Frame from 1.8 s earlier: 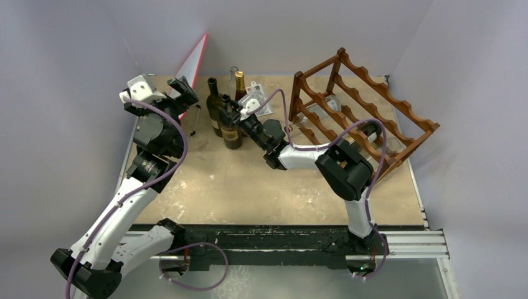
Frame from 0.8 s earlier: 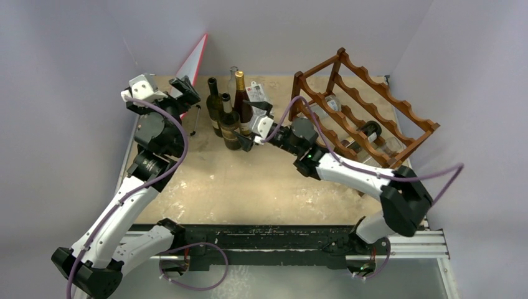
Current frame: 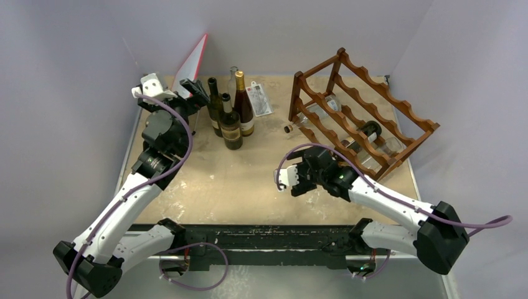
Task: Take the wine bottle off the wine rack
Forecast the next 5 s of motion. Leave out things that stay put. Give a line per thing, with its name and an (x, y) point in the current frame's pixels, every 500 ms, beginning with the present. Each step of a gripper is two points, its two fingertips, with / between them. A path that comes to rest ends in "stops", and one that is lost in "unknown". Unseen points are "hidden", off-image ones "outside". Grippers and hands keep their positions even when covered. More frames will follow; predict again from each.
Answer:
dark green wine bottle: (356, 144) (356, 144) (356, 144) (356, 144) (354, 144) (348, 148) (340, 153) (320, 160) (298, 159) (273, 147) (252, 131)
robot's right gripper: (299, 178)/(296, 154) (320, 180)/(313, 158) (326, 172)/(319, 153) (326, 166)/(321, 154) (324, 163)/(321, 157) (317, 166)/(314, 160) (307, 169)/(304, 163) (282, 171)/(280, 164) (259, 160)/(258, 151) (237, 143)/(239, 135) (243, 117)/(247, 110)

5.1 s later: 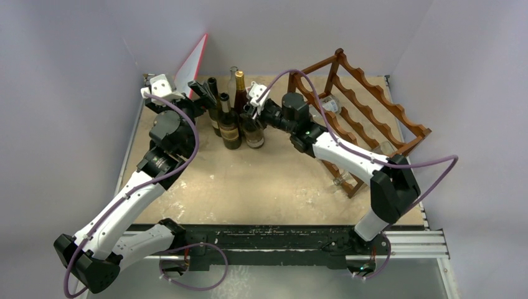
clear glass bottle: (367, 163) (367, 163) (367, 163) (367, 163) (367, 163) (367, 163) (367, 163) (367, 163) (367, 163) (364, 164) (355, 169)
robot's right gripper: (241, 113)/(245, 106) (243, 104)/(248, 98) (241, 100)/(252, 86) (258, 99)/(272, 75) (287, 159)/(286, 133) (319, 198)/(311, 177) (335, 199)/(328, 181) (340, 190)/(335, 177) (339, 185)/(336, 179) (332, 186)/(329, 179) (328, 190)/(325, 183)

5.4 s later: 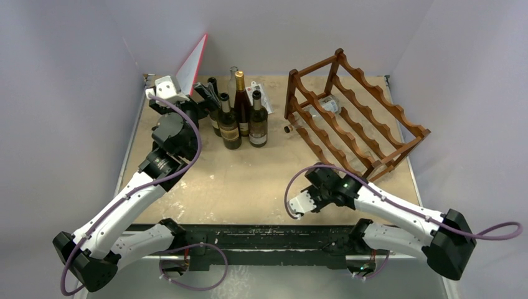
clear glass bottle: (348, 173) (329, 175) (297, 170) (269, 164) (238, 156) (238, 146) stops
robot's left gripper: (181, 93)/(210, 83) (181, 93)/(210, 83) (173, 93)/(202, 82) (166, 94)/(195, 81) (164, 94)/(193, 81) (164, 94)/(193, 81) (164, 94)/(193, 81) (162, 93)/(191, 80) (164, 93)/(194, 81) (151, 75)/(184, 61) unknown
robot's right gripper: (321, 194)/(317, 187) (299, 191)/(296, 184) (265, 176)/(263, 169) (240, 167)/(239, 159) (219, 152)/(221, 143) (223, 131)/(226, 124) (223, 130)/(231, 116) (226, 126)/(239, 103) (299, 57)/(331, 53) (406, 92)/(441, 97) unknown

